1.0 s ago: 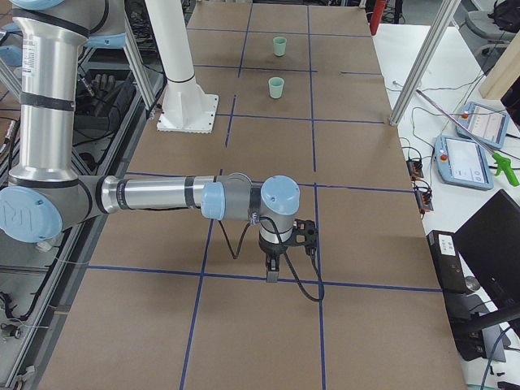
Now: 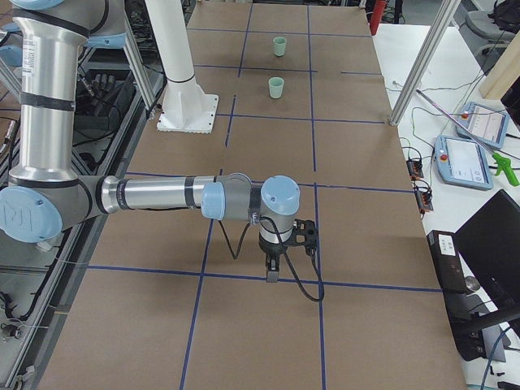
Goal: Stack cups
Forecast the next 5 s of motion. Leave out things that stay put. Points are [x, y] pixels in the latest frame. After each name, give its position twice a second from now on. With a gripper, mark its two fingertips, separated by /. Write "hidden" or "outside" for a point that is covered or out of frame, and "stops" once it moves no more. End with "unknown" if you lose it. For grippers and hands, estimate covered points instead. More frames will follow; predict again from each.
pale green cup: [279, 46] [279, 46] [279, 46] [279, 46] [282, 45] [285, 44] [287, 50] [287, 62] [283, 70] [279, 78] [276, 84]
right gripper: outside outside outside [282, 40]/[282, 37] [284, 39]/[284, 36] [285, 38]/[285, 35] [285, 44]/[285, 41] [284, 56]/[284, 53] [282, 61]/[280, 57] [279, 65]/[275, 61] [278, 68]/[273, 63]

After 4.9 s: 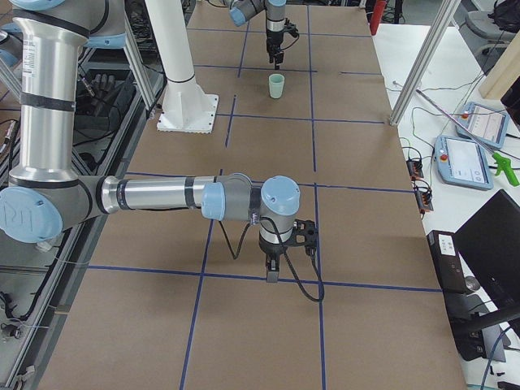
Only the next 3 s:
right gripper: [277, 69]/[271, 63] [282, 62]/[282, 59] outside outside outside outside outside

